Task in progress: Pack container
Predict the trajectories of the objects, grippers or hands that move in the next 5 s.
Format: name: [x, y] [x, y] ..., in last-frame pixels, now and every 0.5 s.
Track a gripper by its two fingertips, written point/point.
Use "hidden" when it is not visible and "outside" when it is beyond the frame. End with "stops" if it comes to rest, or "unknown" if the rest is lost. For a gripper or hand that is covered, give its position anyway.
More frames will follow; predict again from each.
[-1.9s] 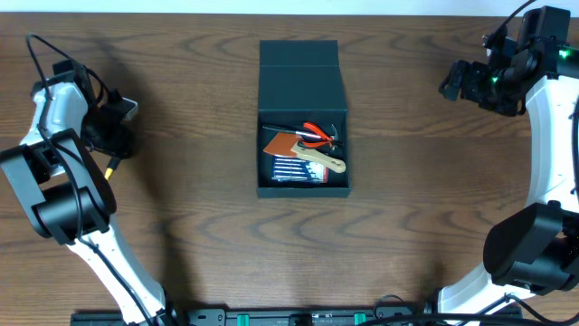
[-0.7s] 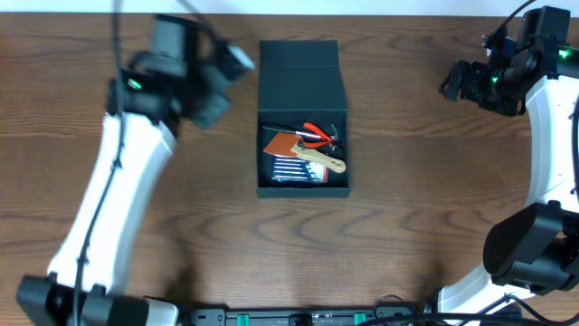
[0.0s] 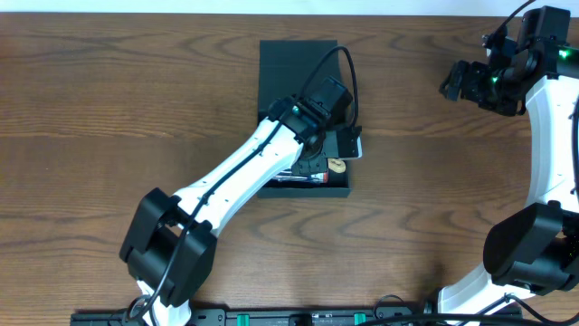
dark green hinged box lid: [301, 76] [301, 76] [301, 76] [301, 76] [301, 76] [301, 76] [303, 66] [305, 53] [308, 98] [304, 152] [304, 152]
left gripper: [303, 170]/[299, 176] [306, 178]/[302, 186] [275, 141]/[272, 147] [245, 103]/[242, 108] [233, 87]/[231, 91] [252, 91]/[250, 96] [260, 74]/[259, 83] [257, 51]/[257, 60] [255, 60]/[253, 65] [246, 118]/[243, 123] [250, 148]/[243, 153]
right gripper: [441, 89]/[449, 99] [441, 90]/[449, 100] [408, 92]/[414, 99] [374, 94]/[378, 99] [352, 98]/[355, 102] [346, 92]/[349, 97] [347, 74]/[348, 85] [351, 65]/[352, 77] [352, 58]/[354, 64] [341, 85]/[344, 89] [336, 129]/[341, 134]

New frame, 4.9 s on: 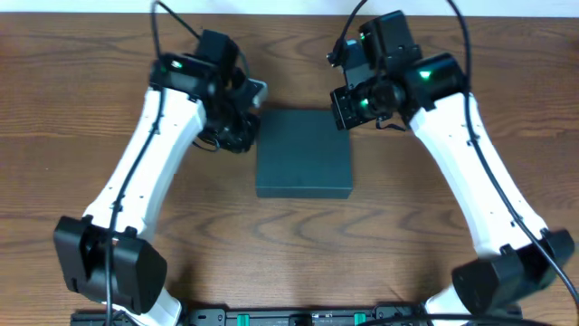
left gripper: [248, 145]/[242, 149] [257, 159]/[251, 166] [258, 169]/[252, 176] [193, 168]/[183, 176] [5, 237]/[108, 211] [19, 243]/[115, 227] [34, 249]/[123, 243] stops
right gripper: [337, 123]/[343, 129] [328, 150]/[335, 158] [326, 145]/[331, 151] [349, 110]/[357, 118] [499, 160]/[575, 156] [494, 224]/[571, 211] [489, 288]/[567, 266] [488, 292]/[565, 269] [441, 205]/[508, 193] [417, 201]/[476, 192] [400, 196]/[451, 190]

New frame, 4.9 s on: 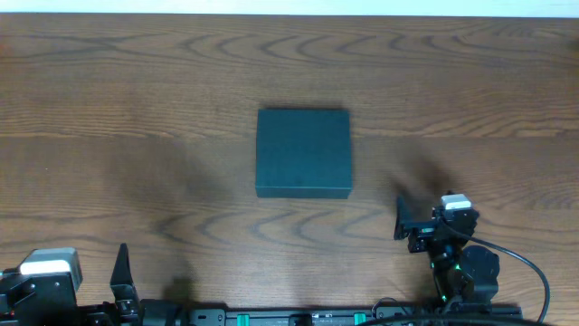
left gripper: [34, 249]/[123, 243] [34, 249]/[123, 243] [34, 249]/[123, 243] [34, 249]/[123, 243] [46, 197]/[132, 191] [87, 155]/[159, 151] [114, 167]/[173, 162] [118, 182]/[174, 175] [123, 186]/[177, 177] stops
right gripper: [399, 197]/[450, 191] [405, 190]/[457, 186] [412, 183]/[465, 181] [415, 179]/[470, 178] stops

